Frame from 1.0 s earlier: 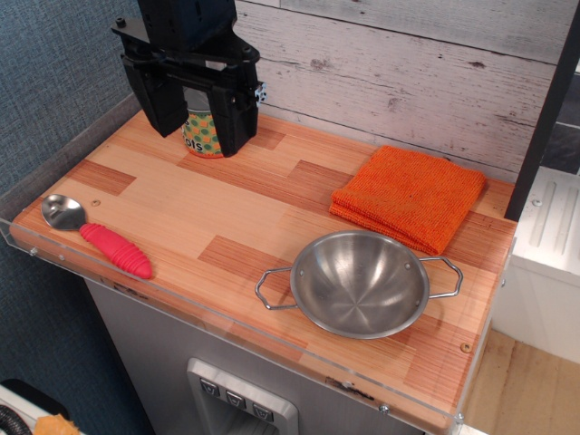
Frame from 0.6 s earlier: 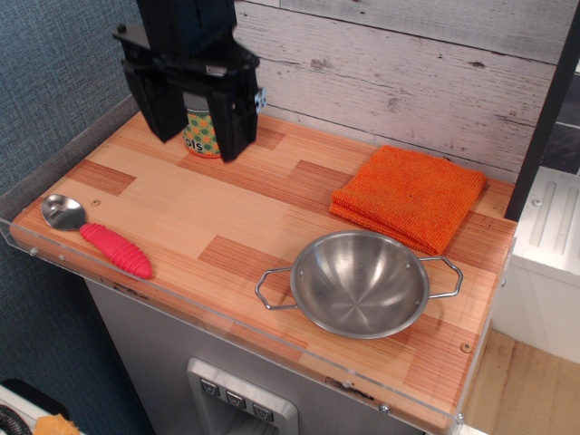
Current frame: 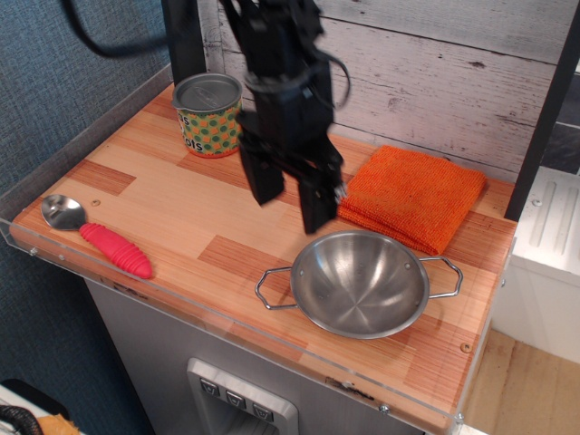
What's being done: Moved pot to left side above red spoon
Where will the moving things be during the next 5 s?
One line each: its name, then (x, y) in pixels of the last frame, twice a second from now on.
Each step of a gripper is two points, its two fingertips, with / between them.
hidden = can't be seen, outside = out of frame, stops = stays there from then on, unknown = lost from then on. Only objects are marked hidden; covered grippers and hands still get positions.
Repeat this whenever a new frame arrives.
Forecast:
steel two-handled pot: (360, 285) (360, 285) (362, 287) (354, 291) (321, 263) (260, 211) (215, 184) (175, 185) (167, 183) (158, 183) (158, 183)
black robot gripper: (267, 199)/(314, 228) (307, 242)/(346, 268) (324, 257)/(342, 275) (312, 257)/(322, 266) (279, 229)/(288, 235) (211, 185)/(221, 189) (164, 166)/(175, 169) (124, 169)/(135, 174) (112, 179)/(124, 182) (98, 185)/(124, 189) (82, 188)/(137, 196)

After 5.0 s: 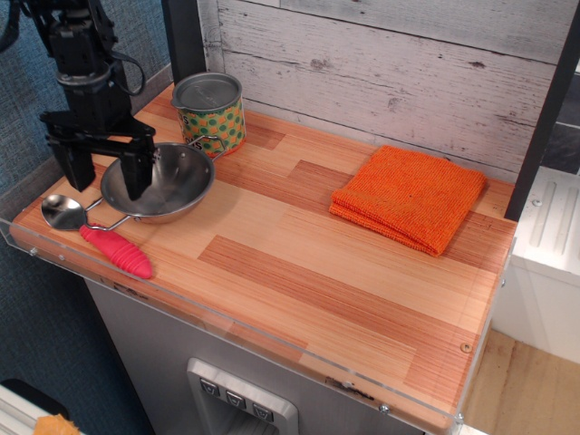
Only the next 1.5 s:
black robot gripper: (82, 188)/(137, 196) (79, 150)/(139, 165) (151, 149)/(211, 172) (216, 193)/(275, 231)

